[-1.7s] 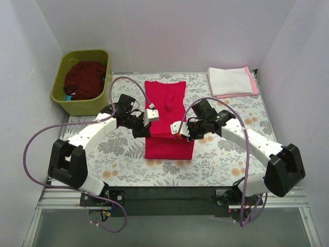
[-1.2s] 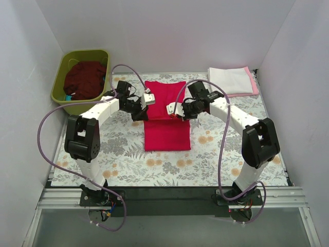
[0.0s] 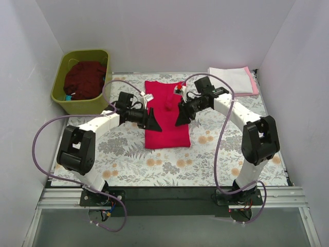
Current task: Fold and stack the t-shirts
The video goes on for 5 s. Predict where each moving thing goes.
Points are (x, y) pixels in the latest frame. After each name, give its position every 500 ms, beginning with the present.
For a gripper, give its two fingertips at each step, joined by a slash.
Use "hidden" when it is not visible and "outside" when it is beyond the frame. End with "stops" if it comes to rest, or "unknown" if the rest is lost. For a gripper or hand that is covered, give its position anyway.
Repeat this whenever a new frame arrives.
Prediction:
red t-shirt: (167, 115) (167, 115) (167, 115) (167, 115) (167, 115) (166, 115) (165, 113) (166, 122) (167, 131) (167, 133) (168, 143)
robot's left gripper: (157, 129)/(161, 129) (156, 150)/(161, 145) (152, 149)/(156, 144) (148, 139)/(152, 143) (150, 147)/(151, 155) (150, 147)/(150, 149) (153, 134)/(153, 135) (150, 142)/(150, 143) (148, 127)/(148, 128) (147, 115)/(147, 115) (148, 117)/(149, 118)
robot's right gripper: (175, 125)/(176, 122) (177, 149)/(179, 149) (182, 148)/(184, 148) (185, 139)/(186, 133) (184, 147)/(184, 140) (184, 145)/(184, 145) (185, 127)/(185, 127) (190, 138)/(190, 138) (190, 132)/(190, 132) (184, 115)/(184, 115) (182, 118)/(182, 118)

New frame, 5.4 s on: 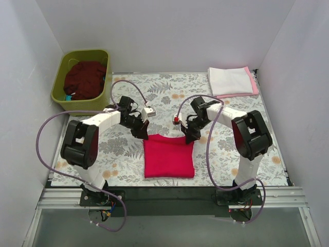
red t-shirt: (169, 157) (169, 160) (169, 160) (169, 160) (169, 160) (169, 160) (169, 159) (169, 157) (169, 156) (171, 149) (171, 149)
robot's left gripper: (148, 138)/(148, 139) (163, 133)/(165, 140) (169, 138)/(170, 144) (171, 142)/(171, 143) (171, 145)/(171, 146) (171, 143)/(171, 144) (172, 138)/(172, 139) (173, 134)/(173, 135) (170, 131)/(171, 137) (166, 129)/(168, 136) (161, 135)/(167, 136)
robot's right gripper: (186, 143)/(186, 143) (188, 146)/(188, 144) (190, 132)/(191, 130) (187, 129)/(187, 129) (176, 131)/(177, 131) (171, 144)/(171, 144) (171, 144)/(171, 144) (171, 144)/(171, 144) (171, 143)/(171, 144) (171, 119)/(173, 116) (184, 124)/(187, 123)

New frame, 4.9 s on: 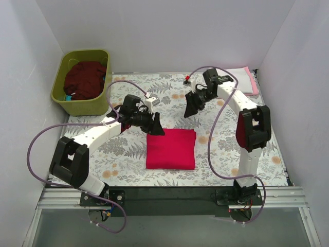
red t-shirt: (171, 149) (171, 149) (175, 140) (177, 139) (176, 139) (176, 139) (175, 139) (174, 139) (173, 137) stops
robot's left gripper: (160, 131)/(165, 134) (157, 137)/(162, 134) (158, 127)/(162, 123) (169, 152)/(177, 145) (163, 153)/(173, 146) (164, 153)/(173, 148) (160, 157)/(170, 152) (166, 130)/(175, 127) (160, 131)/(168, 124) (160, 119)/(168, 112) (156, 114)/(165, 108)
robot's right gripper: (183, 117)/(187, 114) (181, 134)/(184, 135) (181, 113)/(187, 115) (177, 139)/(182, 144) (180, 143)/(185, 147) (175, 151)/(180, 154) (179, 151)/(184, 155) (177, 121)/(181, 122) (178, 119)/(183, 123) (178, 113)/(182, 115) (182, 100)/(187, 102)

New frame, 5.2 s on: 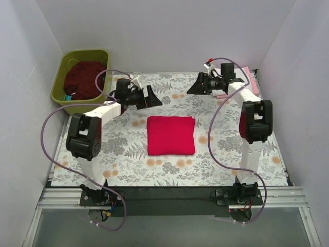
red t-shirt: (171, 135) (171, 135) (171, 135) (171, 135) (173, 136) (175, 136) (175, 136) (174, 134) (188, 111) (199, 98) (209, 85)
robot's left gripper: (152, 106)/(163, 104) (176, 128)/(180, 143) (189, 152)/(188, 161) (191, 152)/(190, 153) (193, 147)/(193, 148) (196, 142)/(196, 143) (195, 142)/(196, 143) (195, 140)/(195, 142) (179, 125)/(186, 140) (163, 129)/(173, 143) (161, 132)/(171, 146)
robot's right gripper: (186, 93)/(193, 93) (202, 87)/(214, 83) (209, 123)/(217, 129) (207, 128)/(214, 135) (200, 129)/(205, 137) (194, 133)/(198, 139) (190, 127)/(192, 130) (187, 127)/(187, 128) (194, 98)/(194, 98) (209, 82)/(209, 82) (212, 72)/(212, 72)

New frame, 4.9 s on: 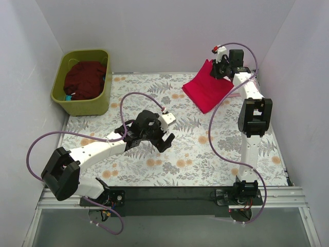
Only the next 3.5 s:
red t-shirt: (208, 87) (214, 76) (216, 73) (222, 70) (228, 72) (230, 77) (231, 81) (231, 81)
robot's left gripper: (161, 131)/(171, 145) (161, 131)/(171, 146) (161, 131)/(171, 145) (161, 131)/(171, 145) (161, 131)/(171, 146) (160, 132)/(170, 146) (157, 117)/(171, 127) (138, 118)/(152, 119)
robot's right gripper: (211, 74)/(211, 74) (214, 63)/(214, 63) (216, 60)/(216, 60) (224, 57)/(224, 57) (233, 60)/(233, 60) (240, 63)/(242, 63) (244, 68)/(259, 63) (237, 79)/(252, 73)

